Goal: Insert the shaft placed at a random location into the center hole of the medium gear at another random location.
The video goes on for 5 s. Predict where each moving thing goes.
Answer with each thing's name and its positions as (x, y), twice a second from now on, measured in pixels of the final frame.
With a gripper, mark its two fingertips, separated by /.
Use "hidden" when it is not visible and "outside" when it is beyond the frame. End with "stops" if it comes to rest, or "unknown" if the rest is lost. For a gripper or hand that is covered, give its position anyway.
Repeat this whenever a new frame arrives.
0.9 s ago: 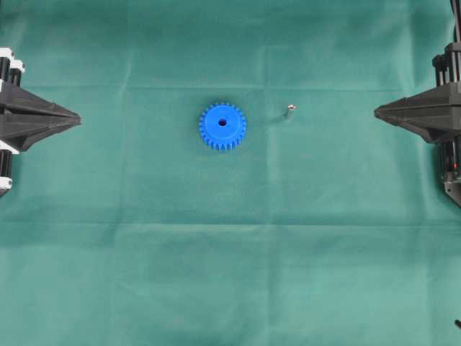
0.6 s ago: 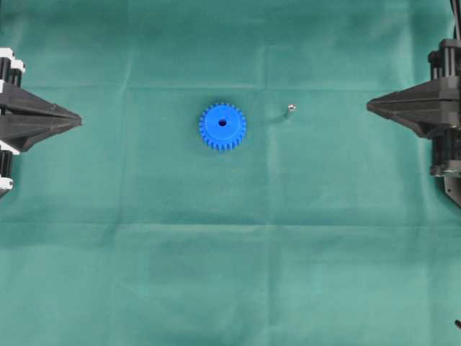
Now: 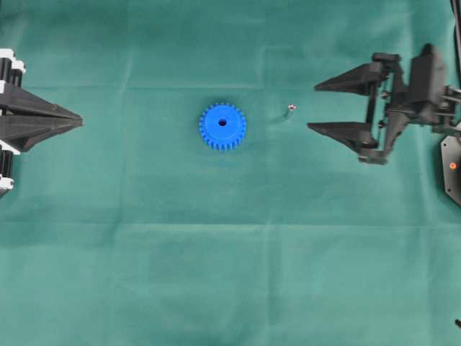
small metal shaft: (290, 111) (290, 111) (290, 111) (290, 109) (290, 104) (276, 101) (242, 106) (227, 111) (223, 116) (222, 120) (223, 122)
right gripper: (314, 88)/(307, 125) (290, 96)/(282, 128) (285, 99)/(279, 120) (283, 99)/(280, 113) (282, 96)/(280, 104) (268, 92)/(266, 101) (235, 98)/(233, 107) (220, 103)/(217, 113) (215, 108)/(213, 118) (215, 112)/(213, 122) (215, 114)/(213, 123)

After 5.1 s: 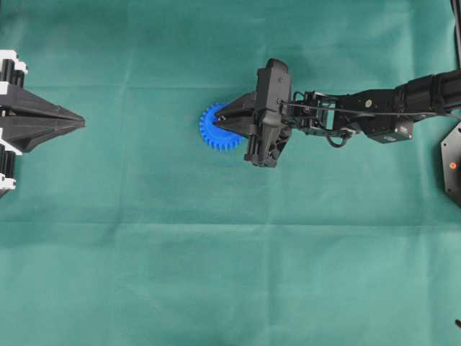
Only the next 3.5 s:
right gripper: (215, 114)/(212, 123) (225, 104)/(222, 123) (236, 94)/(231, 122) (246, 84)/(241, 122) (283, 84)/(277, 122) (301, 85)/(295, 123) stops

